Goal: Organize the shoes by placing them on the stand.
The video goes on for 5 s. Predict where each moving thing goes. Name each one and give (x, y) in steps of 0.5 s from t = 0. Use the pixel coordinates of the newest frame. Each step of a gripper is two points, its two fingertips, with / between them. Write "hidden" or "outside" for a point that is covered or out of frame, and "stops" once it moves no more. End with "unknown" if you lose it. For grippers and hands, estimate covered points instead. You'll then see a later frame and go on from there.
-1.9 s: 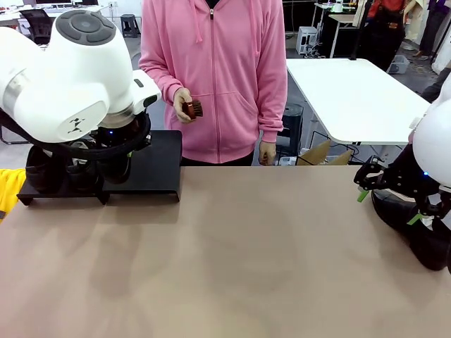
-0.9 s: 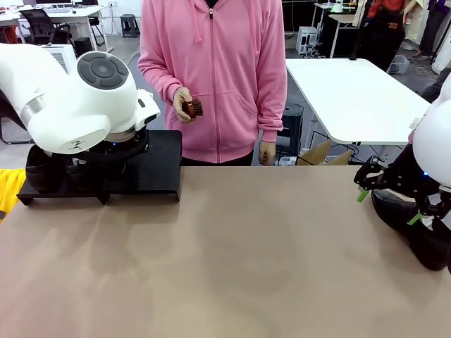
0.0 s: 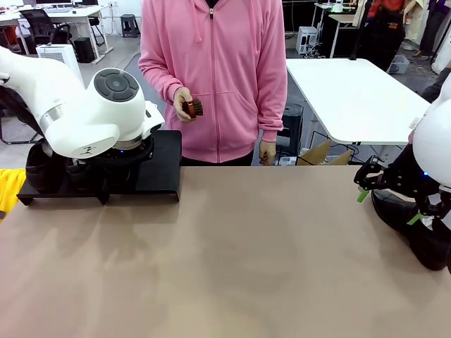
robot's left gripper: (131, 162)/(130, 162) (132, 163)/(129, 162) (134, 162)/(125, 160) (135, 158)/(126, 157) (135, 160)/(126, 159) (136, 160)/(128, 158) (155, 147)/(145, 146) (173, 199)/(163, 197) (166, 206)/(156, 204) (174, 210)/(164, 208) (174, 210)/(164, 208)
robot's right gripper: (408, 220)/(362, 199) (408, 220)/(362, 199) (408, 220)/(362, 199) (408, 220)/(362, 199) (408, 220)/(362, 199) (408, 220)/(362, 199) (408, 220)/(362, 199) (408, 220)/(362, 199) (408, 220)/(362, 199) (421, 236)/(375, 219) outside/(408, 227)

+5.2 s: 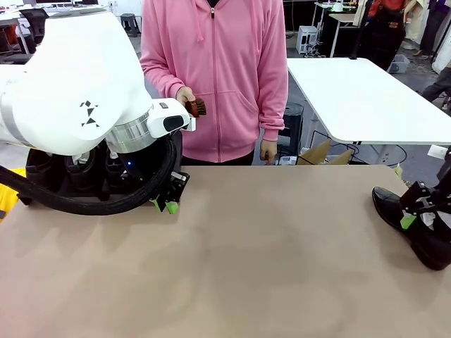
black leather shoe: (415, 227) (415, 227) (415, 227) (415, 227) (415, 227) (415, 227) (415, 227) (415, 227) (415, 228) (415, 228) (401, 232)
robot's right gripper: (450, 241)/(404, 226) (439, 236)/(396, 233) (424, 227)/(385, 229) (428, 233)/(390, 234) (430, 226)/(392, 227) (425, 224)/(389, 225) (425, 227)/(389, 229) (424, 229)/(392, 231) (415, 232)/(400, 234) (413, 235)/(411, 235) (417, 227)/(415, 227)

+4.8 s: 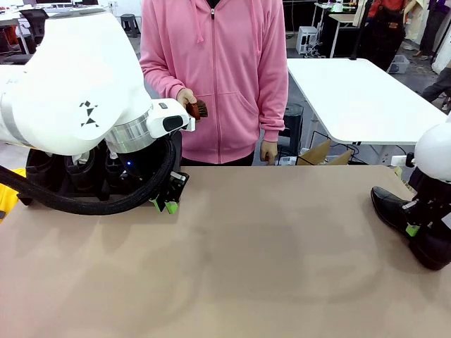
black leather shoe: (414, 228) (382, 237) (349, 246) (308, 260) (284, 256) (278, 252) stops
robot's right gripper: (413, 234)/(412, 234) (410, 222)/(408, 222) (337, 252)/(335, 252) (296, 271)/(294, 271) (272, 263)/(270, 263) (264, 260)/(262, 260) (273, 254)/(257, 252) (298, 264)/(261, 258) (295, 257)/(255, 251) (295, 258)/(255, 251) (299, 244)/(257, 239)

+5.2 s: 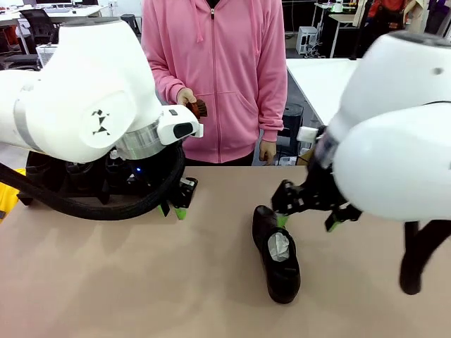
black leather shoe: (276, 254) (276, 254) (276, 254) (276, 254) (276, 254) (276, 254) (276, 254) (276, 254) (276, 254) (268, 245) (257, 234)
robot's left gripper: (181, 215)/(168, 212) (223, 224)/(188, 218) (241, 227)/(199, 221) (259, 238)/(215, 238) (272, 246)/(230, 248) (281, 253)/(240, 252) (281, 254)/(241, 254) (278, 259)/(245, 259) (270, 260)/(256, 260) (265, 261)/(264, 261) (254, 246)/(252, 246)
robot's right gripper: (321, 231)/(277, 225) (378, 223)/(333, 212) (400, 224)/(353, 209) (442, 219)/(393, 200) (448, 220)/(398, 200) stops

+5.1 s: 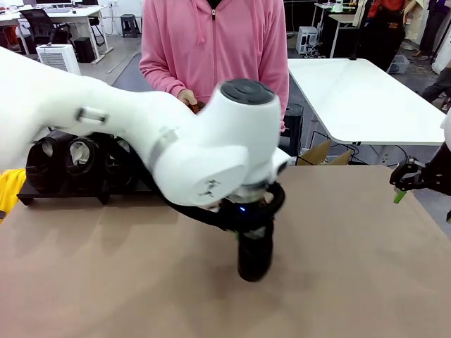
black leather shoe: (254, 232) (210, 201) (191, 194) (192, 197) (169, 164) (161, 148) (163, 144) (164, 149) (163, 152) (158, 154) (153, 156)
robot's left gripper: (244, 238)/(242, 238) (193, 206)/(192, 206) (175, 198)/(173, 198) (179, 204)/(177, 204) (153, 175)/(151, 174) (143, 151)/(141, 151) (150, 150)/(149, 150) (151, 155)/(150, 155) (151, 158)/(149, 158) (148, 157)/(146, 157) (148, 154)/(137, 153)

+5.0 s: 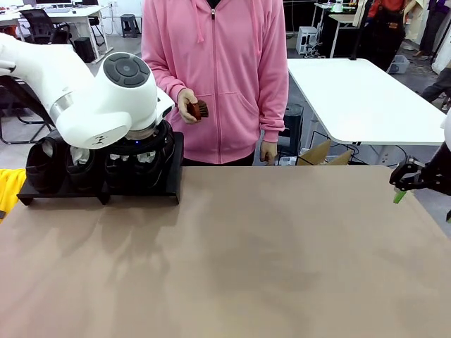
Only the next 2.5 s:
robot's left gripper: (148, 154)/(137, 153) (158, 152)/(131, 150) (161, 142)/(132, 140) (162, 146)/(133, 145) stops

